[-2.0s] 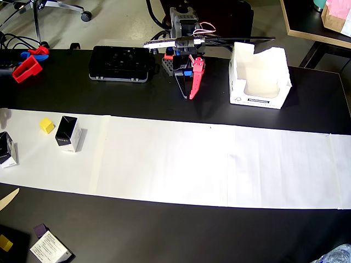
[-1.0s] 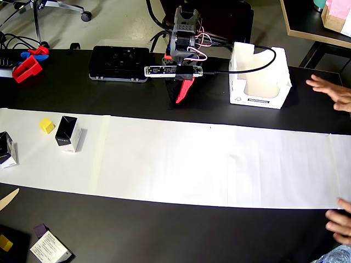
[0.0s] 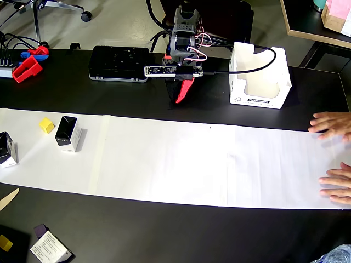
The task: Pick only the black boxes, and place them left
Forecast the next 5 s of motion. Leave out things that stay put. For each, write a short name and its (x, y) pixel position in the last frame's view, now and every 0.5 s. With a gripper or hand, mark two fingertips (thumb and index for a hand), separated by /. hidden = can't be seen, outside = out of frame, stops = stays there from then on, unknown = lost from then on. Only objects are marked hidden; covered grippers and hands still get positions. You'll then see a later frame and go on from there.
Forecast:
black and white box: (68, 134) (73, 135) (81, 136) (90, 136) (98, 137) (106, 137) (115, 137) (125, 138) (135, 138) (145, 136) (154, 128)
black and white box: (5, 150) (9, 151) (16, 152) (24, 153) (32, 153) (39, 153) (47, 154) (55, 155) (64, 155) (74, 156) (84, 157)
black and white box with picture: hidden hidden (1, 121) (3, 120) (6, 119) (11, 119) (17, 120) (25, 120) (33, 121) (41, 121) (50, 122)
yellow cube: (47, 125) (51, 126) (58, 127) (66, 128) (74, 128) (82, 128) (90, 128) (99, 129) (108, 130) (117, 130) (127, 130)
green cube: hidden hidden hidden hidden hidden (3, 167) (8, 168) (16, 169) (24, 170) (33, 170) (43, 171)
hand on the left: (343, 140)/(318, 138) (349, 164)/(322, 149) (350, 163)/(328, 150) (350, 165)/(335, 152) (350, 166)/(341, 153) (350, 173)/(345, 160) (350, 182)/(346, 170) (350, 170)/(343, 156) (350, 162)/(340, 145) (350, 172)/(346, 157) (350, 159)/(346, 142)
hand on the right: (341, 164)/(326, 172) (350, 164)/(329, 170) (350, 163)/(335, 169) (350, 165)/(341, 172) outside outside outside outside outside outside outside
gripper: (175, 103)/(175, 103) (175, 103)/(175, 103) (175, 103)/(175, 103) (175, 100)/(197, 102) (173, 95)/(208, 98) (159, 92)/(200, 100) (133, 82)/(174, 96) (118, 97)/(160, 111) (119, 118)/(158, 128) (136, 140)/(175, 147) (144, 143)/(156, 145)

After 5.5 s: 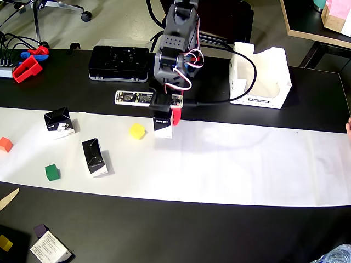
black and white box: (163, 121) (200, 97) (236, 73) (272, 50) (272, 60) (272, 70) stops
black and white box: (95, 157) (106, 158) (118, 159) (129, 160) (139, 161) (149, 162) (157, 163) (167, 164) (177, 165) (186, 166) (193, 167)
black and white box with picture: (59, 123) (69, 123) (80, 124) (90, 125) (99, 126) (108, 126) (116, 128) (125, 128) (133, 129) (142, 130) (150, 131)
yellow cube: (137, 131) (148, 132) (159, 132) (170, 133) (179, 134) (188, 135) (197, 136) (205, 137) (213, 138) (222, 138) (230, 139)
green cube: (52, 173) (63, 174) (74, 174) (84, 175) (94, 177) (103, 178) (111, 179) (121, 180) (129, 181) (139, 182) (148, 183)
orange cube: (5, 145) (14, 145) (23, 146) (32, 147) (41, 148) (49, 149) (56, 150) (64, 151) (71, 152) (80, 153) (88, 153)
gripper: (163, 124)/(175, 127) (204, 86)/(217, 87) (245, 57)/(257, 54) (265, 57)/(277, 55) (262, 63)/(289, 62) (259, 65)/(289, 54) (216, 83)/(254, 76) (189, 94)/(231, 92) (173, 132)/(215, 131) (165, 158)/(206, 157) (182, 176)/(215, 173)

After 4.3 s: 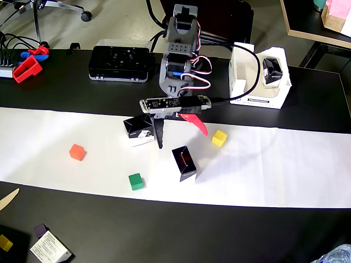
black and white box: (184, 165) (190, 167) (200, 162) (218, 131) (243, 86) (254, 56) (248, 61) (249, 72) stops
black and white box with picture: (139, 130) (147, 130) (154, 131) (159, 131) (170, 132) (180, 132) (190, 133) (199, 134) (208, 134) (216, 135) (224, 136)
yellow cube: (219, 138) (227, 139) (233, 139) (238, 140) (248, 140) (257, 140) (266, 141) (275, 142) (282, 142) (290, 144) (297, 144)
green cube: (136, 181) (144, 182) (152, 183) (157, 184) (168, 184) (179, 185) (189, 185) (199, 186) (208, 186) (217, 187) (226, 188)
orange cube: (77, 152) (85, 153) (91, 154) (96, 155) (107, 155) (117, 156) (126, 156) (136, 157) (145, 158) (153, 159) (162, 159)
gripper: (165, 147)/(207, 147) (174, 172)/(213, 168) (190, 176)/(202, 175) (212, 139)/(224, 138) (246, 88)/(258, 86) (259, 58)/(269, 53) (244, 64)/(256, 61) (257, 63)/(282, 55) (244, 78)/(283, 74) (211, 93)/(245, 112) (214, 118)/(240, 145)

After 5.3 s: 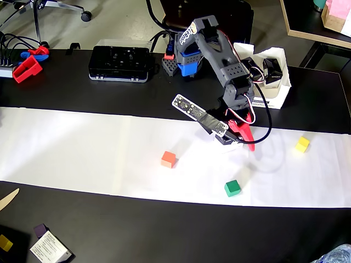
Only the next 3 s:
black and white box with picture: (229, 136) (241, 127) (260, 92) (269, 73) (272, 66) (273, 68) (274, 70)
yellow cube: (302, 145) (310, 145) (318, 145) (325, 146) (332, 147) (336, 147) (340, 147)
green cube: (233, 188) (243, 189) (252, 189) (261, 189) (270, 190) (276, 190) (281, 191)
orange cube: (168, 159) (178, 160) (188, 161) (198, 161) (207, 162) (213, 163) (218, 163)
gripper: (223, 127)/(250, 154) (235, 128)/(244, 135) (255, 97)/(268, 97) (266, 61)/(278, 59) (264, 75)/(275, 75) (262, 77)/(284, 76) (270, 64)/(295, 51)

